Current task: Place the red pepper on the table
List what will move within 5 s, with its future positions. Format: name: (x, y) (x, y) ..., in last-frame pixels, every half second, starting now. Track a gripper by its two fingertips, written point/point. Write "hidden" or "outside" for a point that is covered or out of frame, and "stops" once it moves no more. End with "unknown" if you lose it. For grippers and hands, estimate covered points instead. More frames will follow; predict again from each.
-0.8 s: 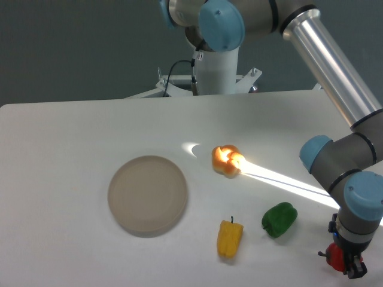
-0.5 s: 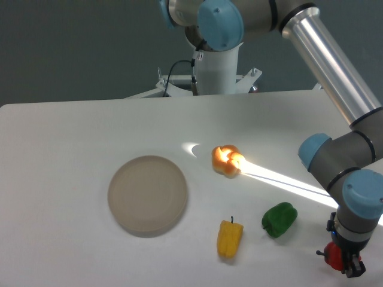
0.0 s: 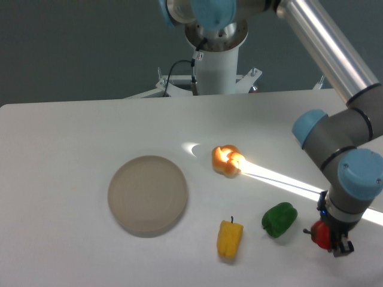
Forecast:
red pepper: (326, 234) (317, 198) (318, 179) (319, 160) (320, 151) (319, 153) (319, 154) (319, 155) stops
gripper: (332, 248)/(323, 224) (319, 201)/(313, 179) (330, 176)/(328, 155) (323, 162)/(322, 143) (318, 166)/(317, 146) (319, 166)/(318, 147) (318, 167)/(317, 147) (319, 168)/(317, 149) (319, 169)/(317, 149) (323, 170)/(322, 146) (344, 171)/(341, 143)

